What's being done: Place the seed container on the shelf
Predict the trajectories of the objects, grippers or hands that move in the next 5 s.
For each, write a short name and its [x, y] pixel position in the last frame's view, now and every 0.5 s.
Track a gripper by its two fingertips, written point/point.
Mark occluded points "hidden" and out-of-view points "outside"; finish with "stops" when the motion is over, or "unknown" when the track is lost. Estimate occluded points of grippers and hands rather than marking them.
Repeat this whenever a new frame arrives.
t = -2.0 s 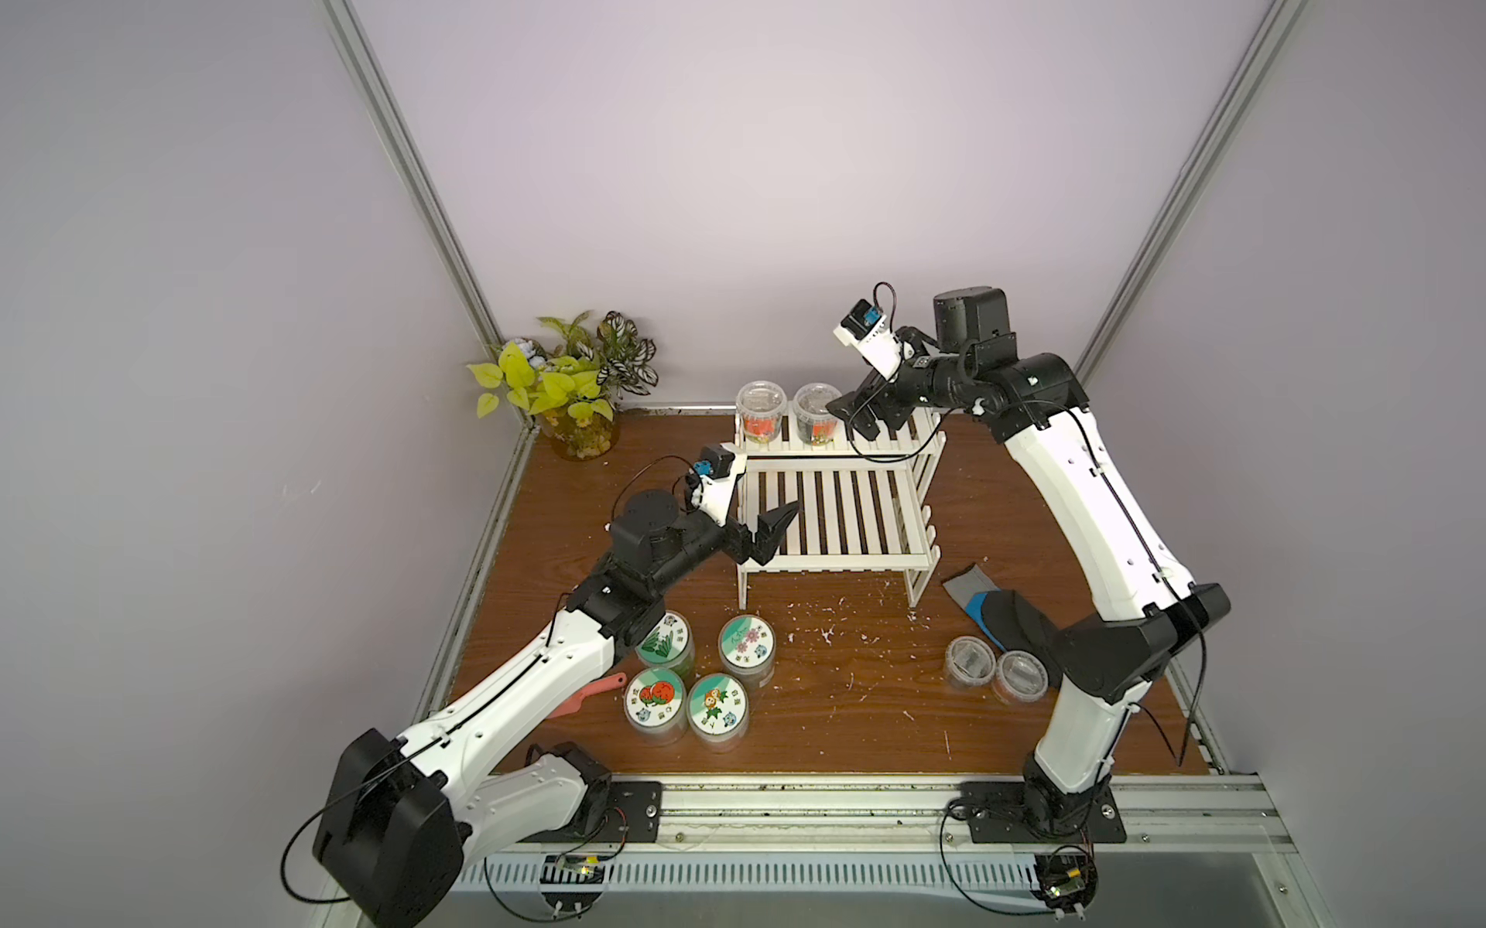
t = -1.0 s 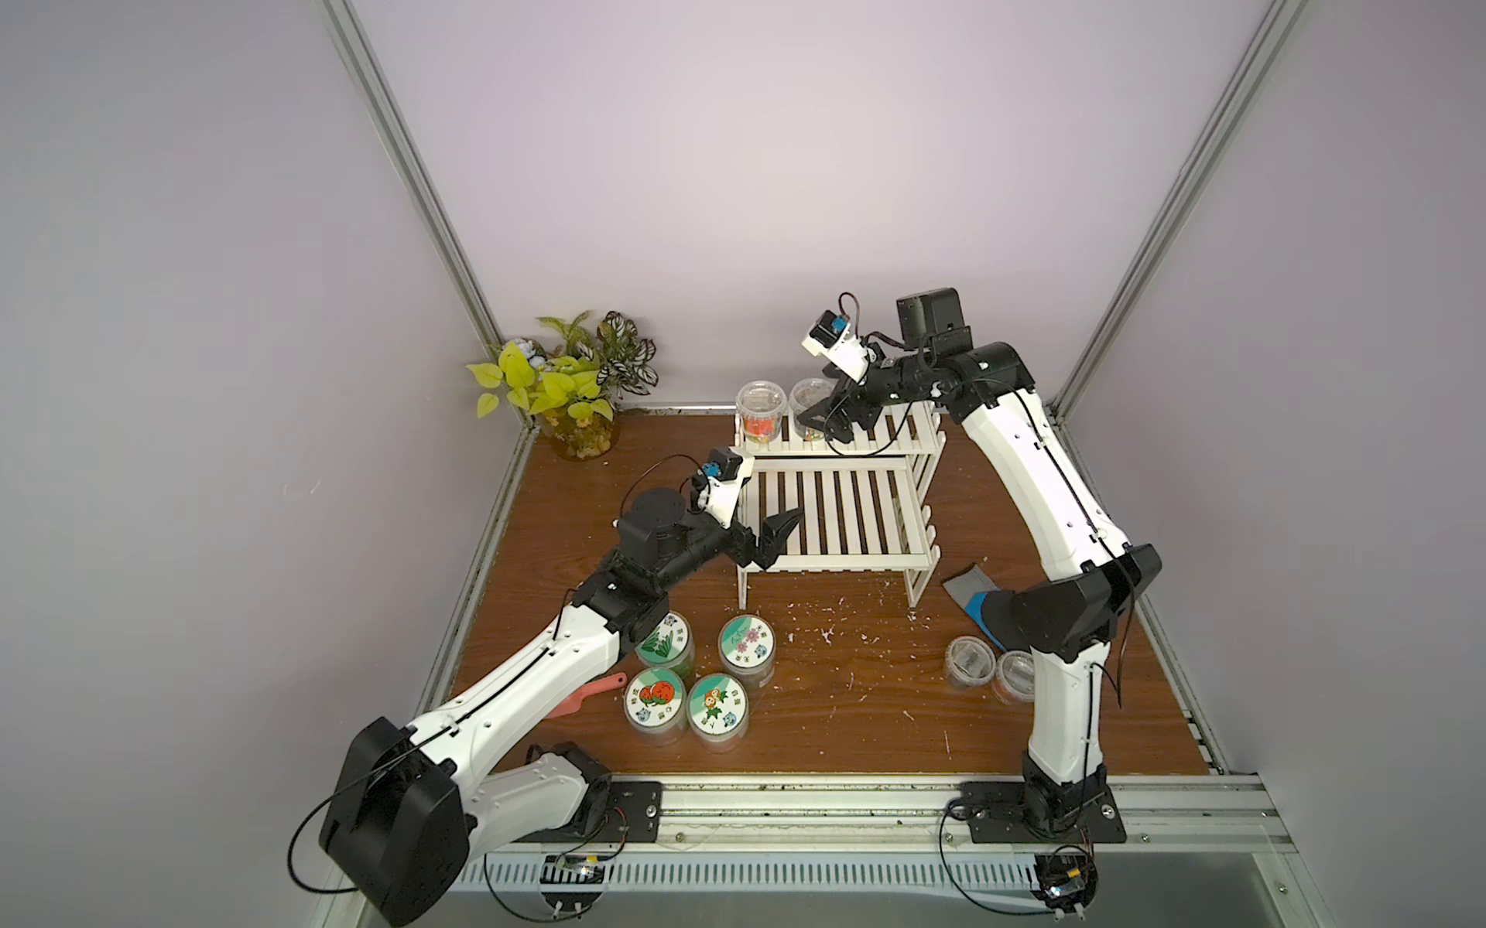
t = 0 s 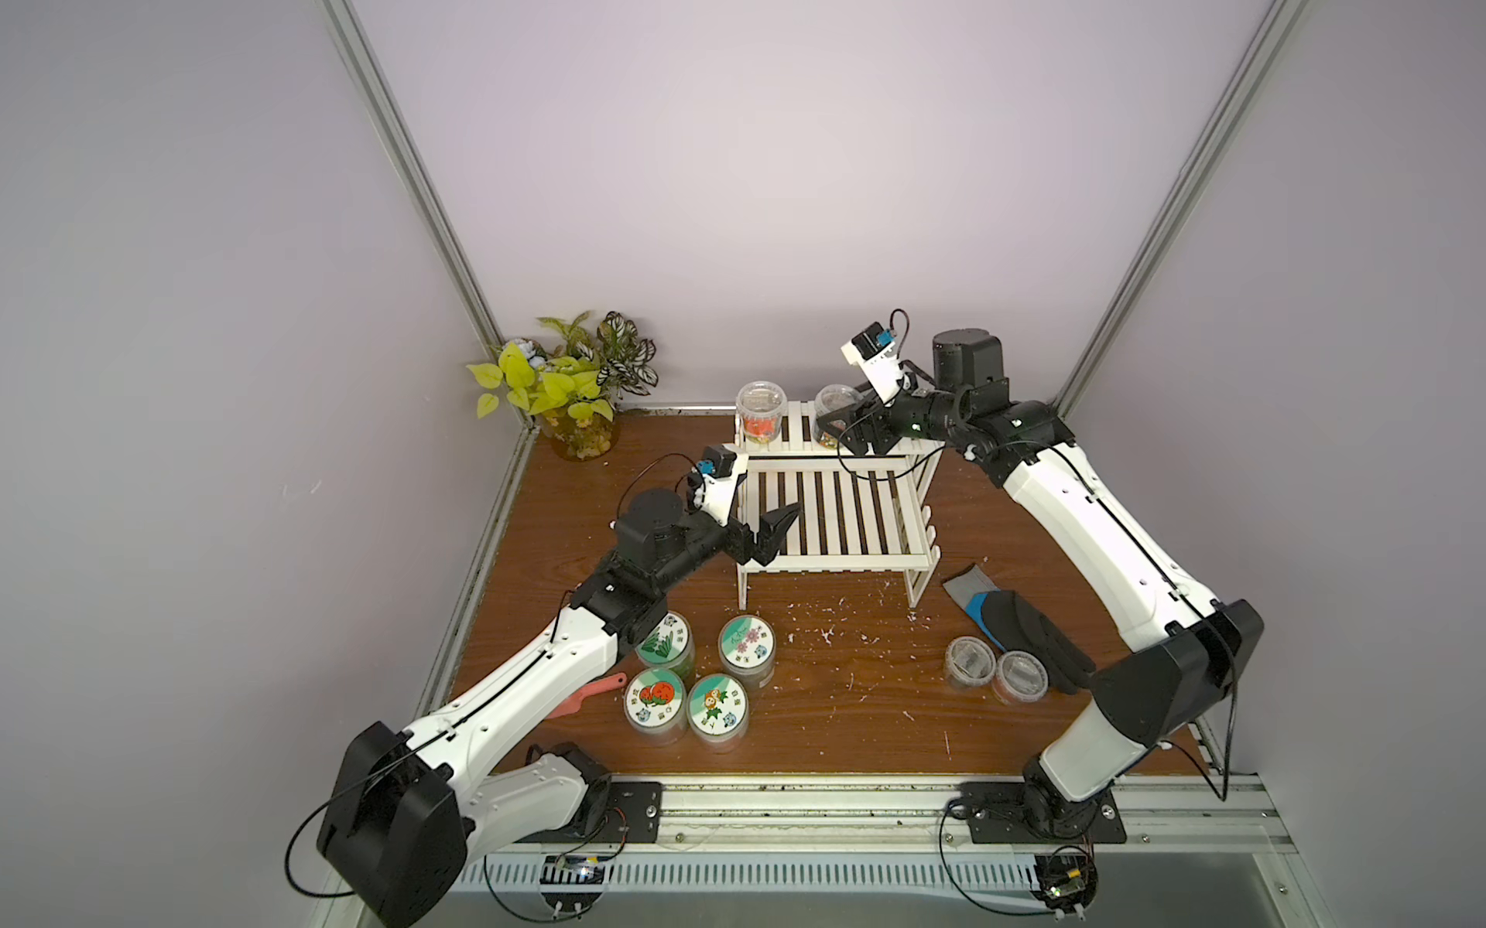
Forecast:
robot's left gripper: [749, 475]/[796, 505] [749, 472]/[796, 501] [749, 472]/[796, 501] [749, 472]/[797, 502] [750, 473]/[797, 502] [750, 474]/[797, 503] [752, 483]/[798, 516] [784, 503]/[823, 543] [838, 583]/[870, 629] [850, 579]/[882, 624] [848, 568]/[882, 614]
robot's right gripper: [820, 418]/[849, 394] [808, 411]/[840, 386] [798, 415]/[832, 387] [795, 419]/[827, 389] [793, 419]/[825, 388] [791, 420]/[826, 387] [815, 423]/[860, 383] [902, 512]/[957, 497] [932, 618]/[985, 630] [938, 637]/[993, 650] [930, 652]/[991, 662]

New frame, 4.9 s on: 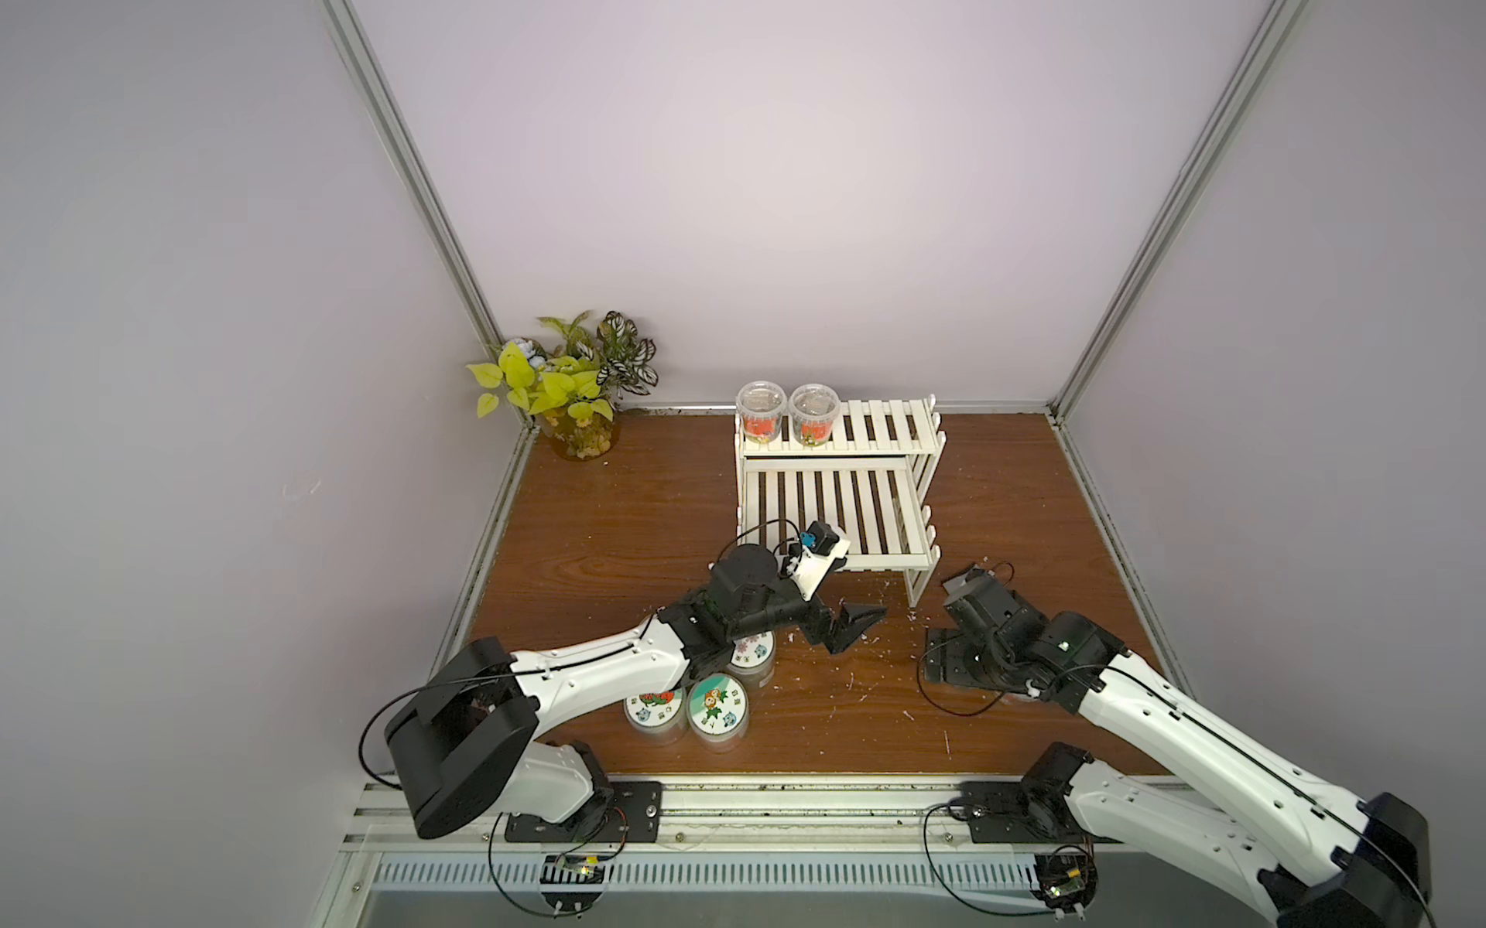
robot's left gripper: [849, 567]/[883, 612] [842, 563]/[877, 610] [839, 562]/[876, 609] [842, 561]/[879, 606] [848, 564]/[884, 608] [857, 569]/[889, 616] [871, 592]/[896, 639] stops

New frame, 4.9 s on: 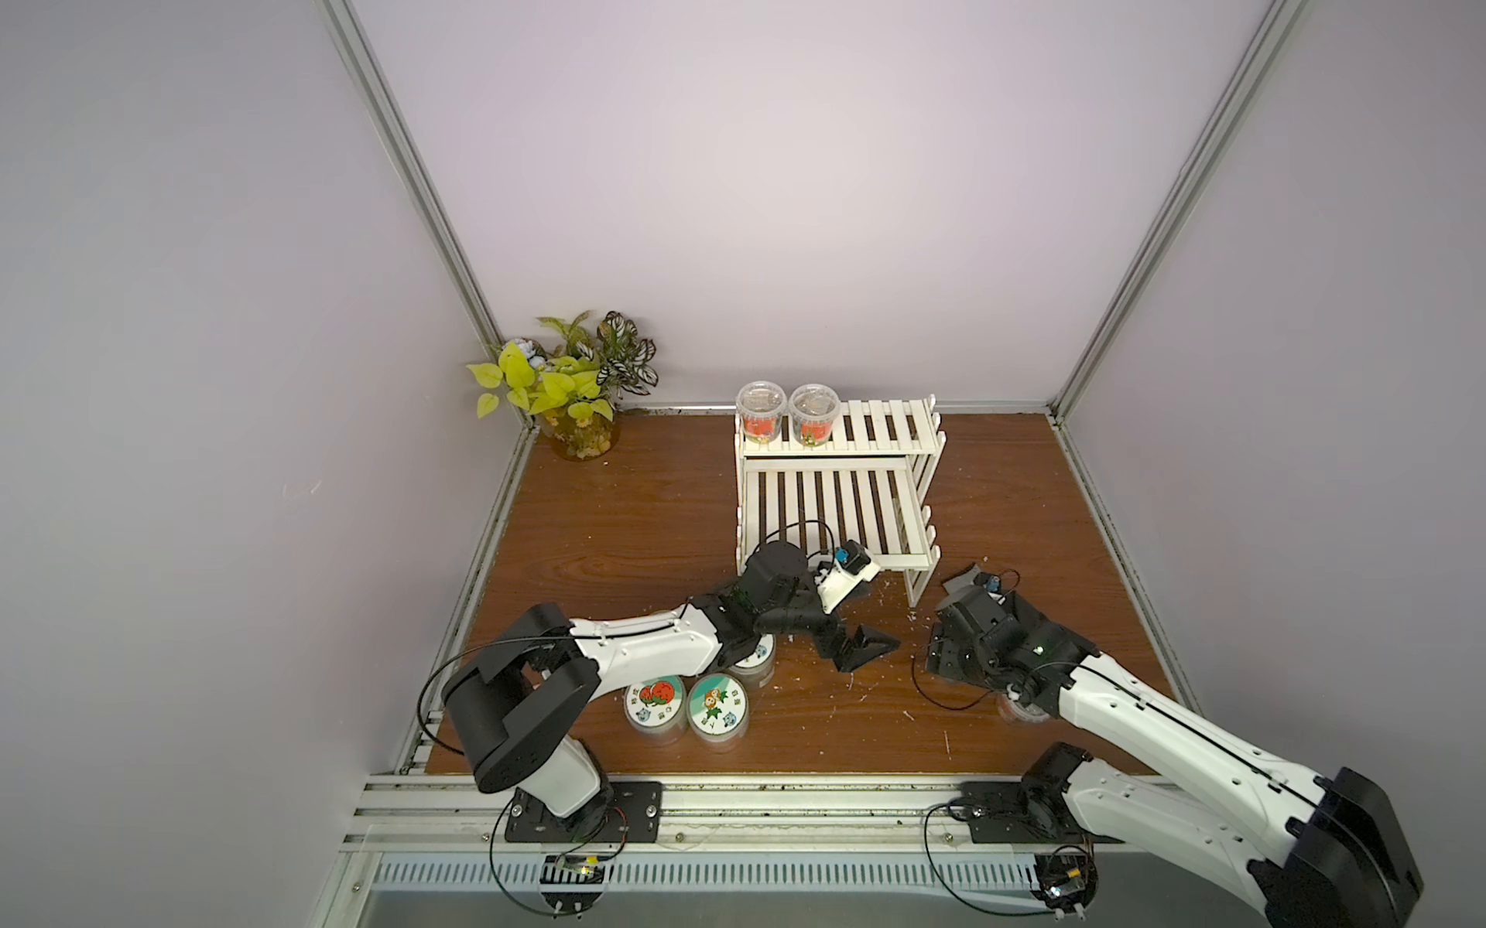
clear seed container with yellow label: hidden [931, 659] [896, 666] [901, 666] [903, 666] [914, 622] [931, 548] [930, 474] [887, 432] [883, 424] [875, 422]
robot's left gripper: [872, 597]/[896, 645] [853, 594]/[882, 643] [817, 607]/[847, 659] [824, 600]/[855, 651] [832, 596]/[863, 646] [832, 596]/[863, 646] [831, 586]/[864, 636] [828, 545]/[863, 594] [811, 507]/[853, 553] [801, 487]/[844, 532] [799, 484]/[842, 529]
robot's right gripper: [935, 645]/[983, 658] [902, 655]/[943, 655] [873, 672]/[915, 656] [876, 652]/[932, 657] [877, 660]/[930, 669] [882, 664]/[925, 669] [896, 605]/[940, 609] [905, 470]/[952, 470] [863, 426]/[908, 418] [870, 419]/[912, 407] [860, 418]/[902, 406]

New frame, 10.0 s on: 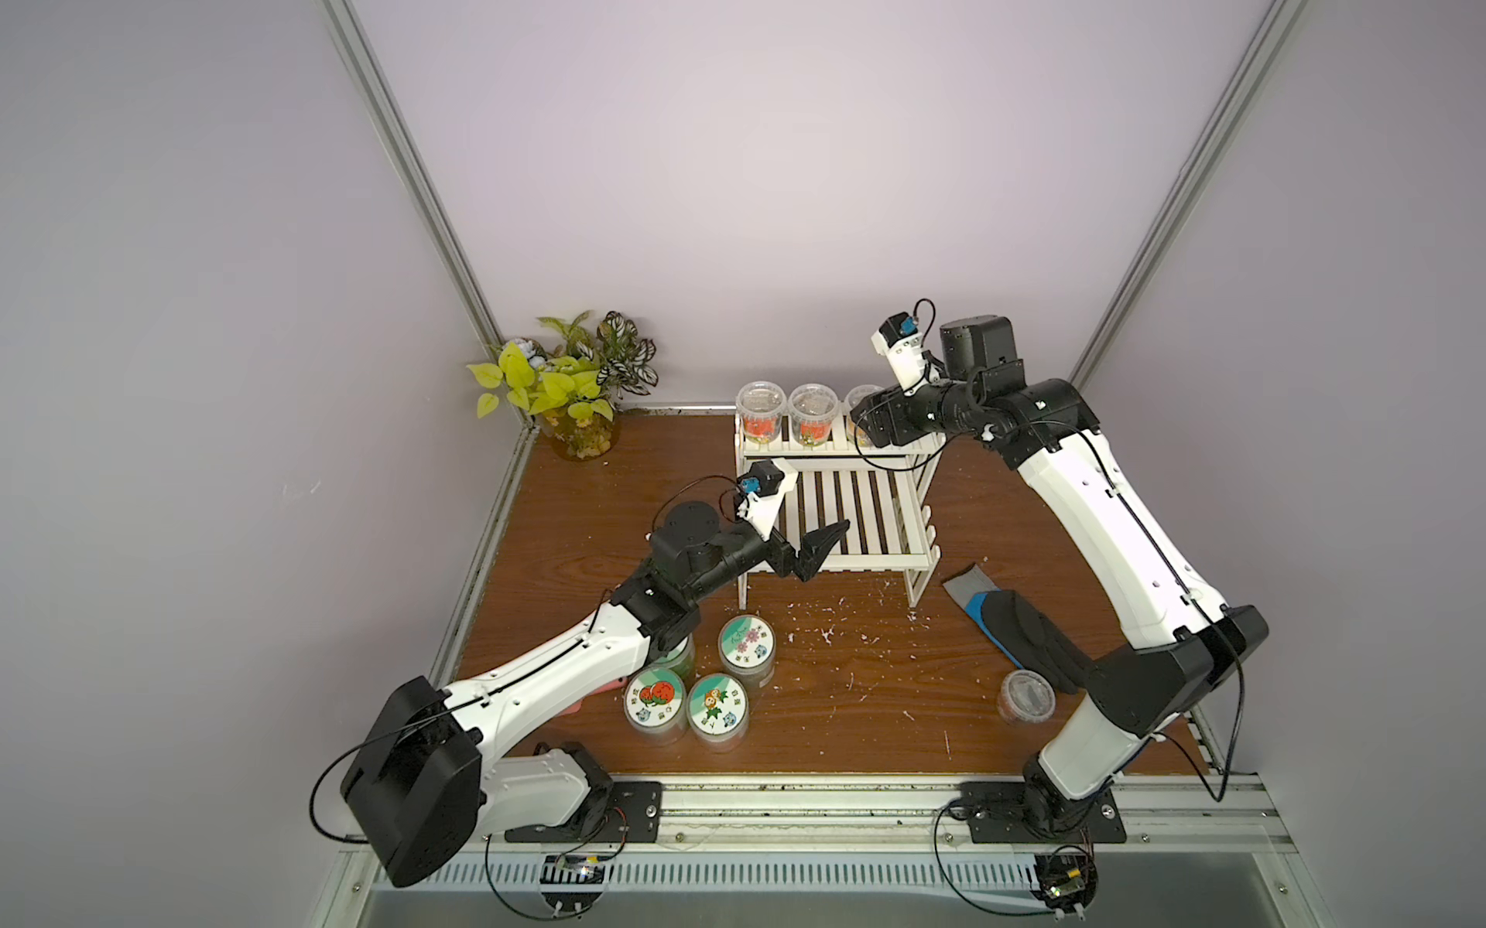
clear lidded seed container: [1024, 696] [1024, 696] [1024, 696] [1024, 696] [1024, 696] [1024, 696] [1024, 696] [1014, 691] [983, 677] [958, 673] [934, 674]
robot's left gripper: [801, 479]/[845, 523] [801, 479]/[845, 523] [801, 479]/[845, 523] [808, 484]/[849, 530] [847, 547]/[876, 596] [875, 570]/[899, 618] [878, 570]/[902, 618] [875, 566]/[901, 615] [875, 565]/[901, 614] [871, 566]/[898, 614] [854, 557]/[886, 605]
robot's right gripper: [855, 412]/[894, 395] [853, 408]/[891, 391] [850, 410]/[893, 391] [917, 429]/[975, 414] [982, 585]/[1045, 611] [1000, 632]/[1054, 678] [1010, 639]/[1063, 689] [1002, 646]/[1050, 697] [954, 634]/[1006, 672] [932, 647]/[978, 664] [911, 663]/[952, 669]

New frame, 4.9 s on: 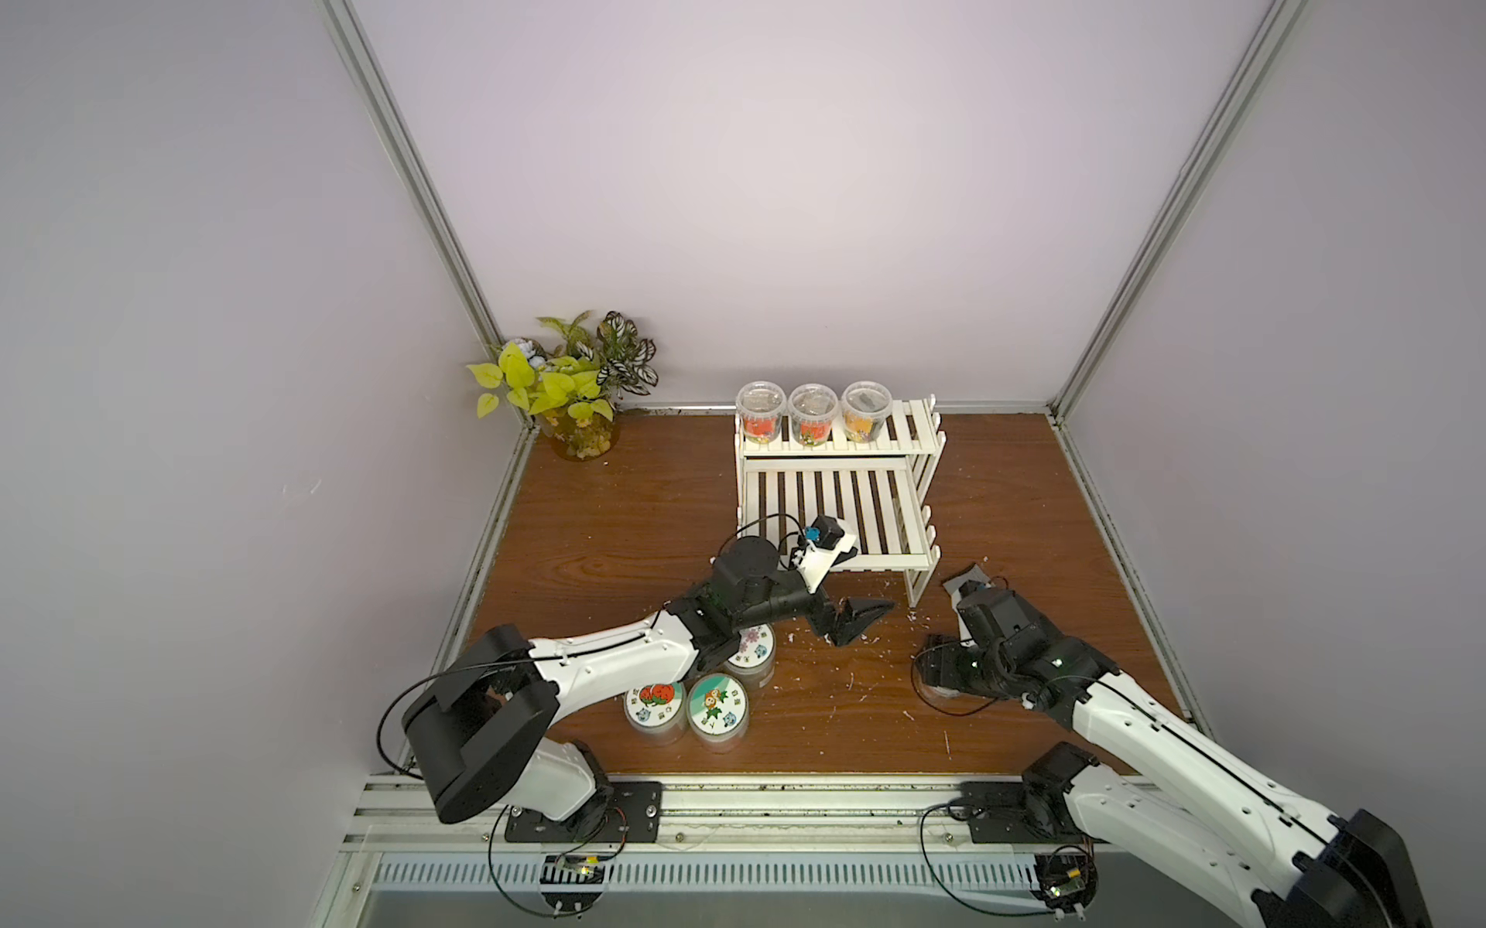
clear lidded seed container: [938, 673] [911, 678] [893, 682] [896, 682] [896, 684] [895, 684] [894, 684] [890, 682] [886, 682] [886, 682] [896, 654]
robot's left gripper: [859, 557]/[890, 606] [816, 570]/[854, 615] [809, 581]/[845, 628] [815, 586]/[848, 636] stops
robot's right gripper: [917, 660]/[957, 667] [878, 679]/[917, 671] [869, 671]/[912, 658] [869, 667]/[929, 673] [872, 668]/[931, 677] [873, 671]/[929, 679] [869, 670]/[922, 676] [868, 676]/[912, 674] [853, 680]/[904, 666] [857, 681]/[906, 675] [870, 677]/[915, 672]

